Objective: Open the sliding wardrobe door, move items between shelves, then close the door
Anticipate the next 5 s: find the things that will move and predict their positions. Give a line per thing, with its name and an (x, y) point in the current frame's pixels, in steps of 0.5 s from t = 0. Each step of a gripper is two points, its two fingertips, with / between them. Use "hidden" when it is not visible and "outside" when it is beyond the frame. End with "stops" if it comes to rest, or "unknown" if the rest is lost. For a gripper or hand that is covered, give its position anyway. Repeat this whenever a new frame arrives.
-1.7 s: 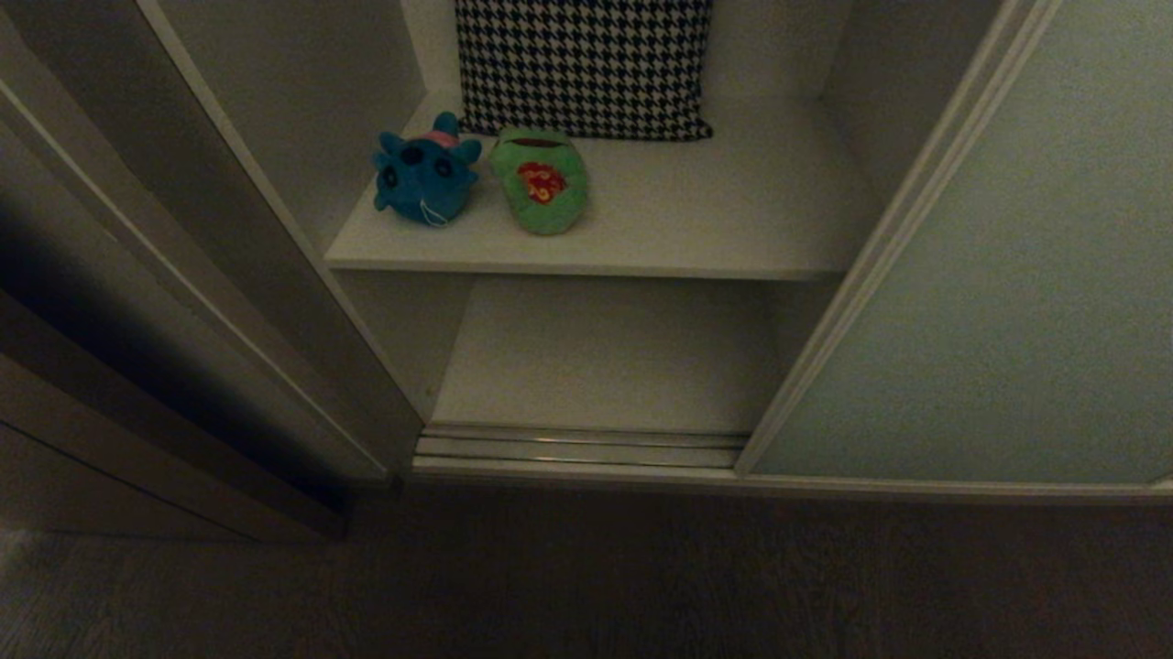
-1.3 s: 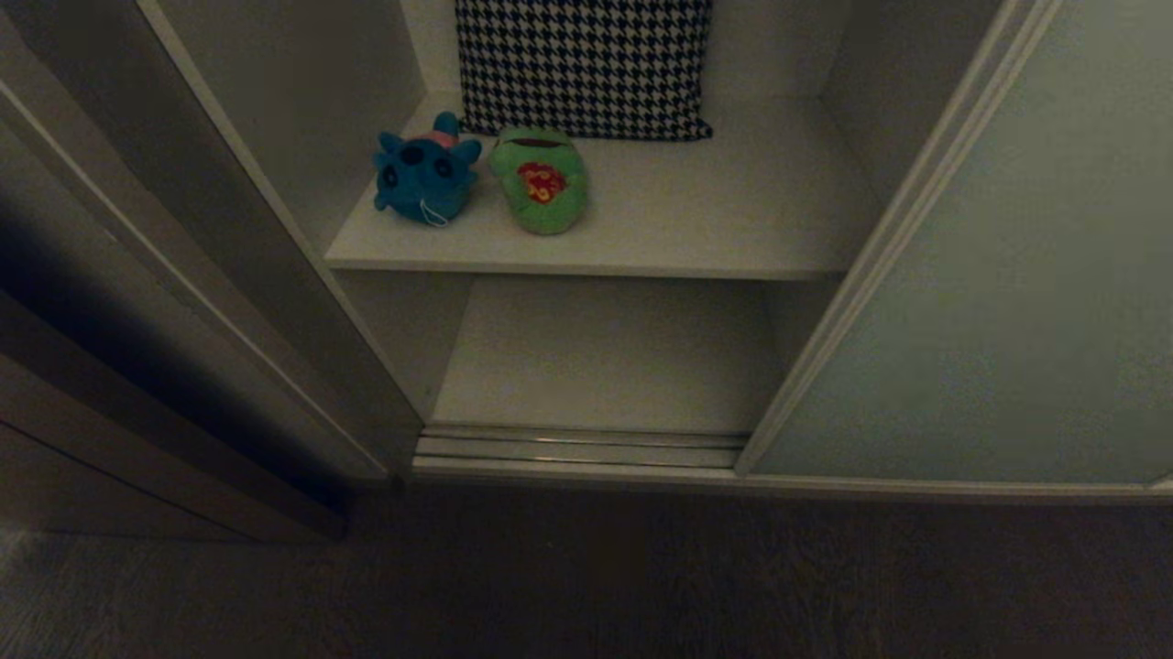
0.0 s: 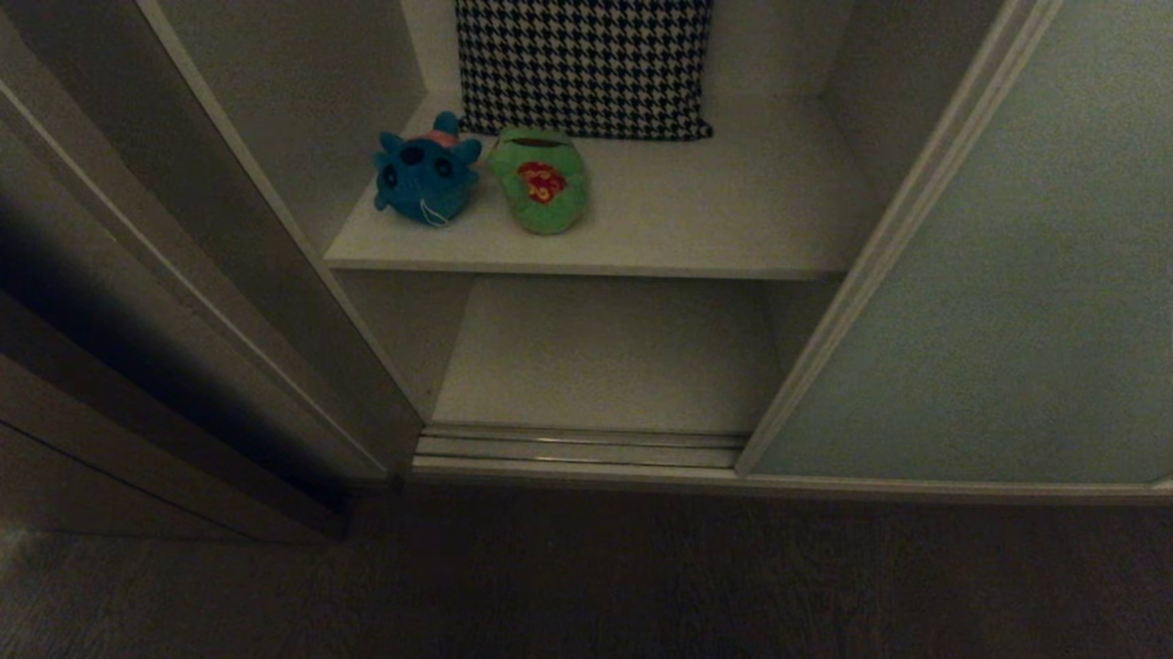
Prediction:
pale green sliding wardrobe door: (1015, 278) (1015, 278) (1015, 278) (1015, 278) (1015, 278) (1013, 277) (1000, 271) (969, 259) (935, 247) (915, 240) (904, 238)
robot's right gripper: outside outside outside (1087, 84)/(1087, 85) (1049, 73)/(1050, 74) (1014, 77)/(1015, 78) (964, 66)/(965, 67) (875, 74)/(877, 74) (756, 83)/(758, 83) (739, 78)/(741, 78) (693, 32)/(695, 32)

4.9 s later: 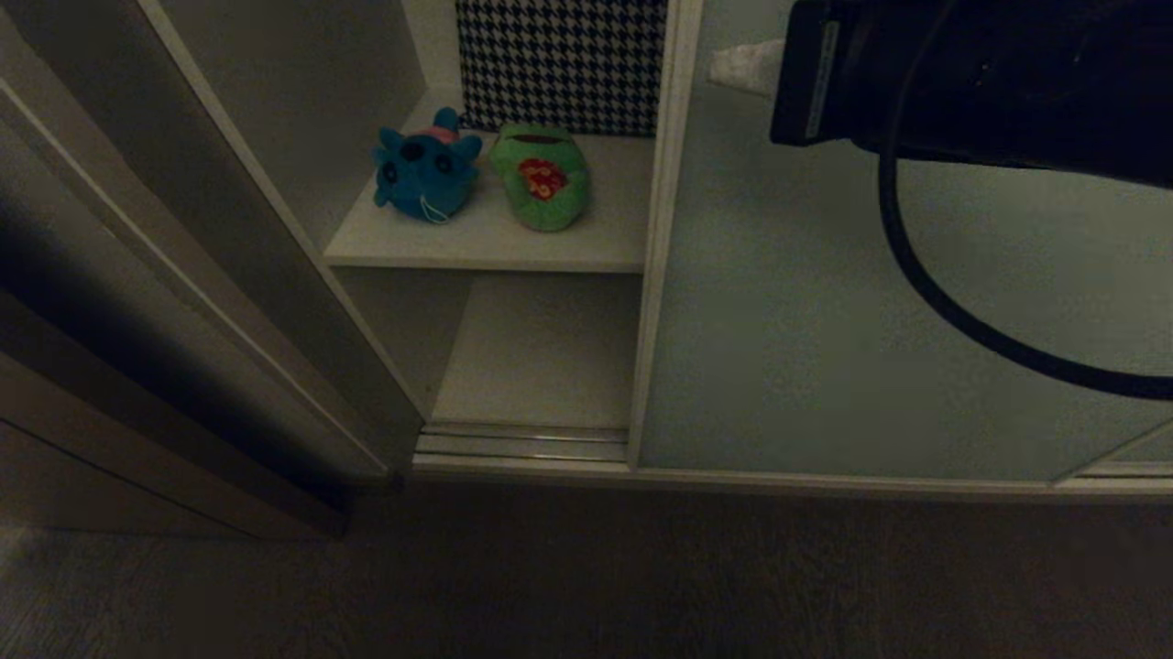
pale green sliding wardrobe door: (904, 238) (904, 238) (905, 238) (903, 238) (894, 235) (866, 229) (841, 223) (825, 220) (814, 218) stops
robot's right gripper: (712, 28)/(714, 28) (665, 55)/(668, 55) (688, 60)/(690, 60) (696, 49)/(698, 49) (671, 56)/(673, 56) (576, 76)/(579, 76) (519, 89)/(522, 88) outside outside outside outside

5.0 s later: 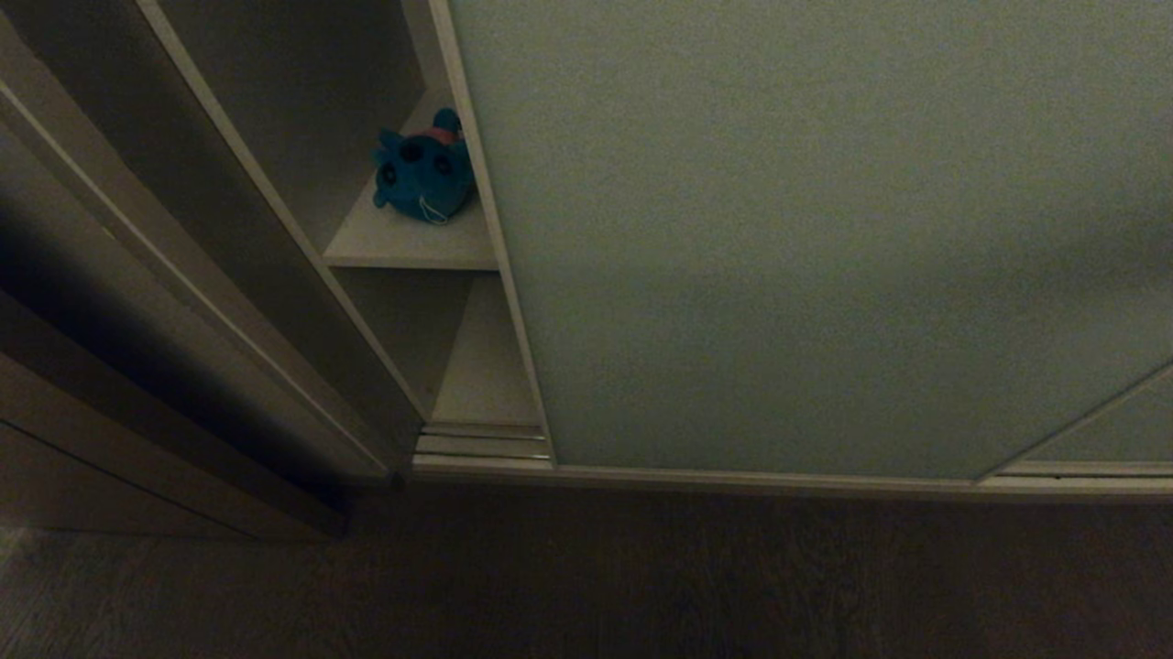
pale green sliding wardrobe door: (814, 218) (814, 218) (814, 218) (813, 218) (810, 217) (807, 216) (783, 212) (740, 205) (706, 200) (691, 197) (677, 195)

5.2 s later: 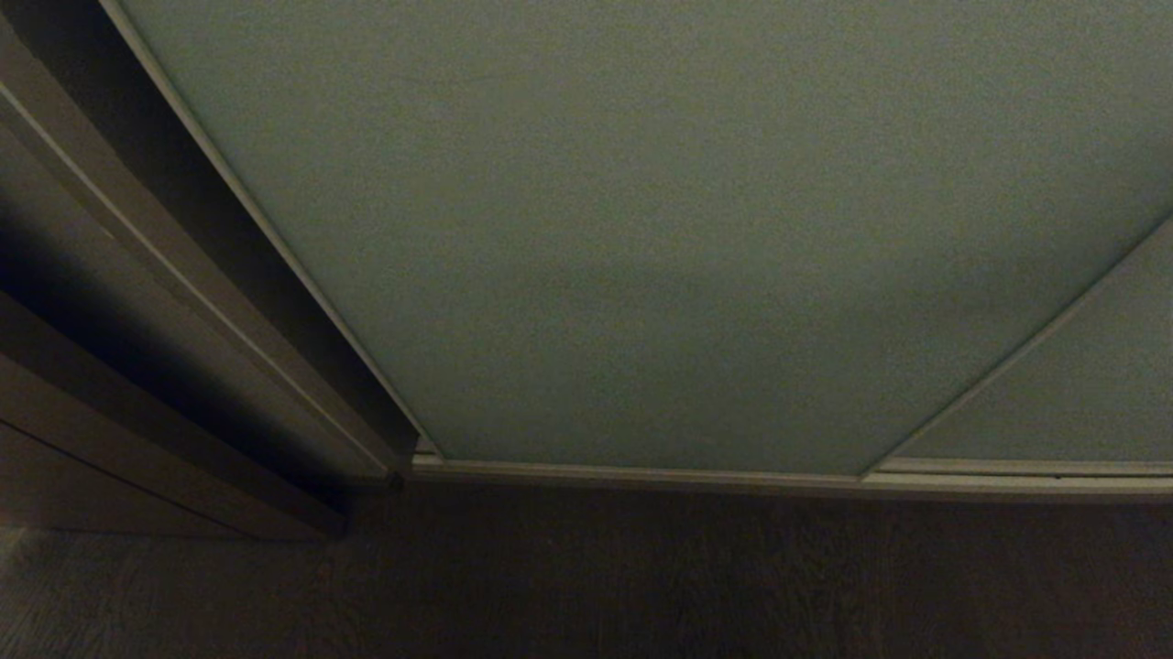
pale green sliding wardrobe door: (671, 194) (671, 194) (671, 194) (671, 194) (671, 194) (670, 194) (655, 192) (642, 190) stops
robot's right gripper: outside outside outside outside outside outside outside outside (1114, 328)/(1115, 328) (1143, 555)/(1144, 555) outside

